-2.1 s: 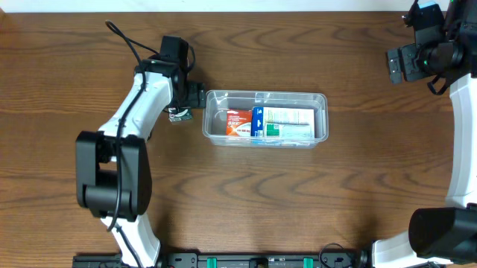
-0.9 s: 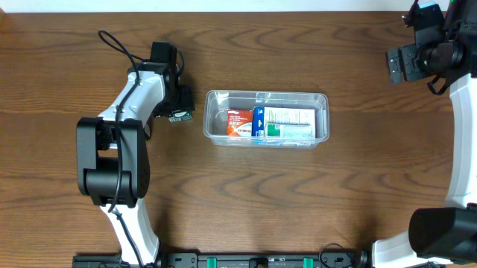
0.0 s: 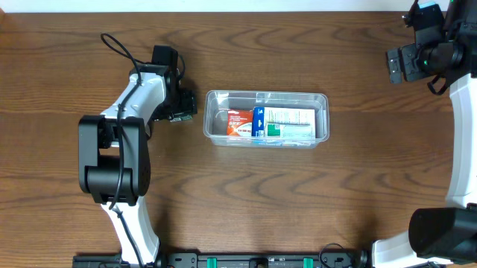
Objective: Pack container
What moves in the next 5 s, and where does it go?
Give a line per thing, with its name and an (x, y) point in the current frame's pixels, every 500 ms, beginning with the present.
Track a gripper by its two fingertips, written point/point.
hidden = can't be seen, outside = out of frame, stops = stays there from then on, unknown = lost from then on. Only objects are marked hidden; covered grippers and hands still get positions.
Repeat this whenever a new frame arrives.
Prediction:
small dark green box with round white logo: (180, 112) (179, 114) (173, 92) hidden (240, 115) (241, 120) stops
robot's left gripper: (167, 114)/(190, 111) (169, 116)/(187, 114) (175, 92)/(193, 88) (226, 107)/(245, 108) (230, 117)/(249, 118) (228, 124)/(250, 125) (227, 124)/(253, 125) (229, 118)/(255, 119) (186, 113)/(217, 114) (127, 117)/(159, 110) (119, 123)/(150, 116)

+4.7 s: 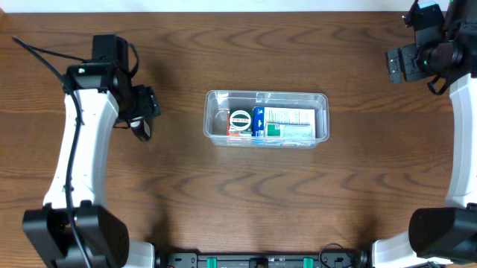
small dark bottle with white cap: (139, 127) (139, 127) (139, 127) (139, 127) (140, 127) (142, 127) (141, 120) (138, 110) hidden hidden hidden
robot's left gripper: (117, 119)/(150, 111) (123, 126)/(152, 120) (127, 122)/(149, 118) (129, 122)/(147, 118) (131, 123)/(147, 120) (134, 124)/(146, 122) (136, 123)/(144, 121) (148, 104)/(157, 103) (210, 115)/(219, 117) (218, 113)/(226, 115) (213, 109)/(221, 110)

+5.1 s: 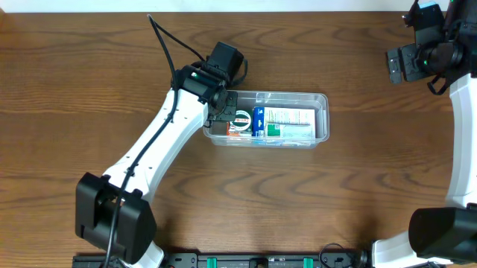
robot's left gripper: (212, 109)/(220, 110) (211, 113)/(219, 113) (210, 117)/(218, 117) (214, 121)/(222, 122) (213, 120)/(225, 121) (212, 117)/(227, 118) (169, 120)/(213, 120) (127, 157)/(177, 159) (104, 183)/(155, 181) (91, 166)/(140, 159) (105, 146)/(148, 140)

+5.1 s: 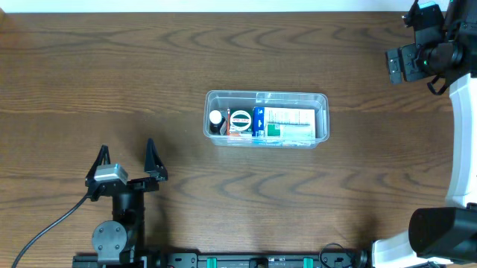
robot's left gripper: (106, 145)/(149, 140) (111, 146)/(152, 141) (114, 146)/(154, 141) (122, 153)/(160, 148) stops
robot's right gripper: (389, 64)/(434, 52) (389, 64)/(434, 52) (389, 64)/(434, 52) (388, 64)/(434, 52) (388, 64)/(434, 52) (389, 64)/(434, 52) (391, 62)/(440, 49) (375, 127)/(429, 107) (346, 137)/(393, 125) (341, 149)/(384, 143) (342, 152)/(384, 147)

